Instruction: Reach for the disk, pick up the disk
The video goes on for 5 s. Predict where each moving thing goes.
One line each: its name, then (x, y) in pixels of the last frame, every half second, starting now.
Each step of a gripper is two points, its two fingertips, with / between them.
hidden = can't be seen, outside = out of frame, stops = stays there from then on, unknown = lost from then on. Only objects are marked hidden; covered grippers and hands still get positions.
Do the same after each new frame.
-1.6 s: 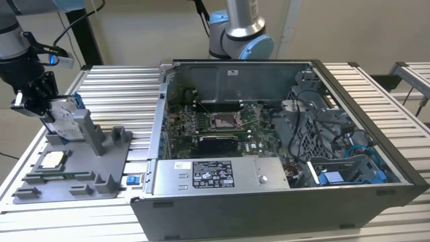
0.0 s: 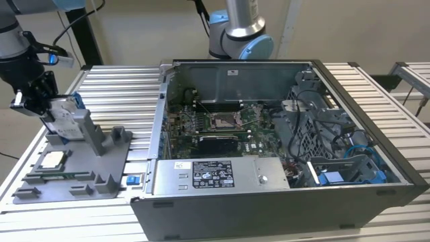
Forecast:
hard disk in blue caddy: (68, 118) (67, 117) (66, 115) (65, 113) (63, 110) (62, 108) (61, 105) (58, 102) (56, 99) (55, 96) (54, 94)
gripper: (53, 118)/(53, 118) (52, 117)/(52, 117) (51, 116)/(51, 116) (50, 114)/(50, 114) (48, 112)/(48, 112) (46, 109)/(46, 109) (44, 105)/(44, 105) (42, 102)/(42, 102) (40, 99)/(40, 99) (38, 96)/(38, 96) (36, 94)/(36, 94)

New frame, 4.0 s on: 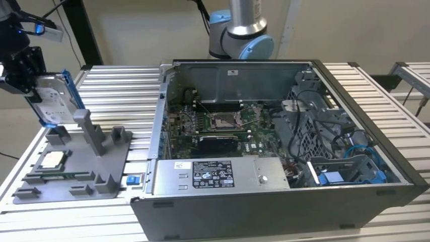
hard disk in blue caddy: (56, 99) (55, 96) (54, 94) (55, 93) (56, 92) (57, 90) (58, 90) (57, 89) (57, 89) (57, 88) (55, 86)
gripper: (40, 99)/(40, 99) (38, 96)/(38, 96) (36, 94)/(36, 94) (37, 93)/(37, 93) (38, 92)/(38, 92) (40, 91)/(40, 91) (40, 90)/(40, 90) (39, 90)/(39, 90) (39, 90)/(39, 90) (38, 88)/(38, 88) (37, 86)/(37, 86)

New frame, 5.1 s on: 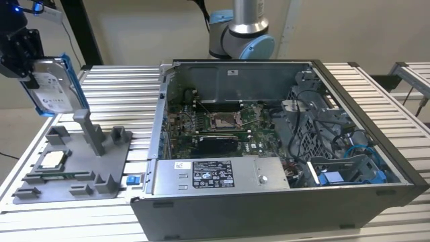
hard disk in blue caddy: (55, 85) (54, 83) (52, 81) (51, 79) (49, 77) (48, 75) (46, 71) (43, 66) (40, 61) (37, 56) (34, 50)
gripper: (37, 85)/(37, 85) (35, 83)/(35, 83) (34, 81)/(34, 81) (33, 79)/(33, 79) (32, 77)/(32, 77) (30, 75)/(30, 75) (27, 71)/(27, 71) (25, 66)/(25, 66) (22, 61)/(22, 61) (18, 56)/(18, 56) (15, 51)/(15, 51)

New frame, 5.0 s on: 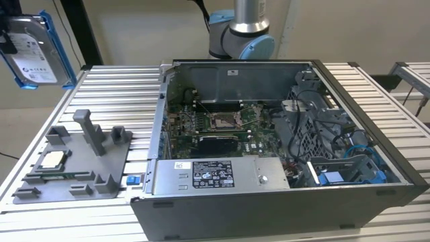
hard disk in blue caddy: (34, 50) (31, 45) (29, 40) (27, 36) (25, 33) (24, 31) (23, 29) (22, 26) stops
gripper: (15, 51)/(15, 51) (12, 45)/(12, 45) (8, 40)/(8, 40) (6, 36)/(6, 36) (3, 32)/(3, 32) (1, 28)/(1, 28) (0, 27)/(0, 27) outside outside outside (3, 25)/(3, 25)

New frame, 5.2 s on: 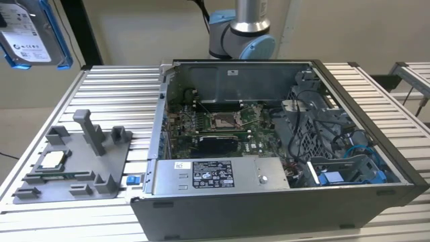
hard disk in blue caddy: (26, 26) (30, 26) (34, 26) (39, 26) (43, 26) (47, 26) (53, 26) (60, 26) (67, 26) (73, 26) (79, 26)
gripper: (5, 25)/(5, 25) (8, 25)/(8, 25) (14, 25)/(14, 25) (18, 25)/(18, 25) (23, 25)/(23, 25) (28, 25)/(28, 25) (35, 25)/(35, 25) (42, 24)/(42, 24) (49, 24)/(49, 24) (56, 24)/(56, 24) (63, 24)/(63, 24)

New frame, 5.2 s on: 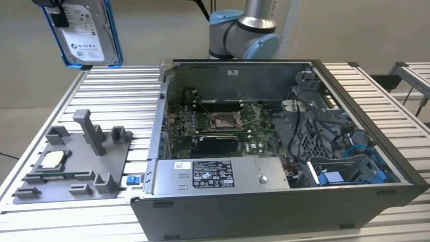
hard disk in blue caddy: (81, 26) (89, 26) (95, 26) (101, 26) (107, 26) (113, 26) (119, 26) (124, 26) (129, 28) (137, 29) (147, 30)
gripper: (66, 24)/(66, 24) (73, 24)/(73, 24) (79, 24)/(79, 24) (86, 24)/(86, 24) (92, 24)/(92, 24) (98, 24)/(98, 24) (104, 24)/(104, 24) (110, 25)/(110, 25) (115, 27)/(115, 27) (123, 28)/(123, 28) (132, 29)/(132, 29)

